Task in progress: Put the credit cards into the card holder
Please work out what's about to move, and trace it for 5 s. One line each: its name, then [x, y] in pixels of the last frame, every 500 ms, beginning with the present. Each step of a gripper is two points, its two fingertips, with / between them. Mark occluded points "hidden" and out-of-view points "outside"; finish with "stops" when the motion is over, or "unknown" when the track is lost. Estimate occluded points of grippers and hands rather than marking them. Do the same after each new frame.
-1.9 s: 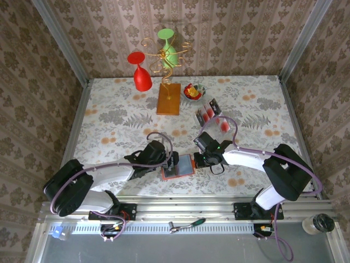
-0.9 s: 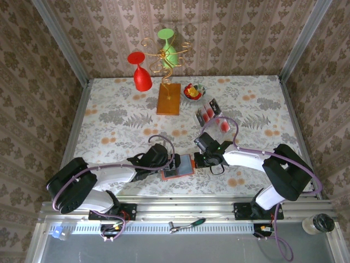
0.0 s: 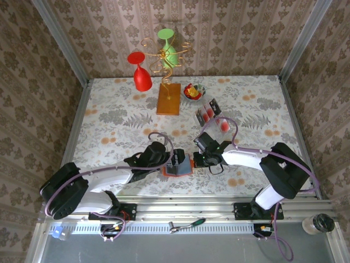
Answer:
orange card holder: [178, 165] [180, 165] [182, 165] stops
robot's left gripper: [166, 154]/[182, 152] [173, 152]/[188, 150] [179, 152]/[193, 150] [181, 153]/[195, 150] [187, 156]/[202, 153] [186, 155]/[200, 151] [169, 144]/[182, 139] [148, 150]/[163, 144] [148, 155]/[165, 152] [158, 154]/[176, 155] [161, 156]/[179, 159]
robot's right gripper: [196, 162]/[197, 162] [195, 162]/[196, 162] [194, 162]/[197, 162] [202, 150]/[207, 150] [208, 152]/[213, 153] [208, 153]/[213, 154] [191, 155]/[195, 155] [180, 162]/[184, 161] [189, 166]/[192, 166] stops

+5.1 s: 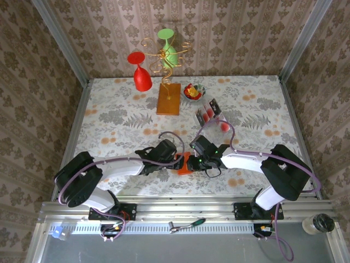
robot's right gripper: [189, 166]/[192, 166] [189, 166]/[192, 166] [198, 155]/[203, 155] [194, 159]/[200, 158] [192, 159]/[197, 158] [194, 159]/[195, 158] [193, 159]/[194, 159] [190, 160]/[191, 160] stops

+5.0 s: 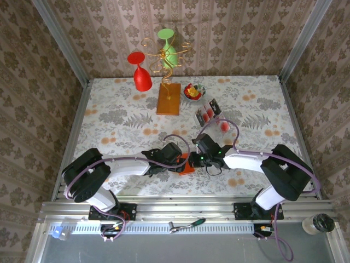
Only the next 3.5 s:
robot's left gripper: [163, 158]/[181, 162] [163, 157]/[181, 162] [156, 147]/[174, 150] [128, 133]/[149, 133] [95, 130]/[116, 126] [98, 130]/[118, 128] [106, 123]/[125, 123] [107, 124]/[125, 124]
robot's right gripper: [190, 162]/[191, 162] [188, 162]/[190, 162] [187, 148]/[198, 149] [223, 137]/[242, 141] [255, 129]/[274, 138] [250, 126]/[270, 132] [243, 124]/[262, 128] [238, 119]/[257, 121]

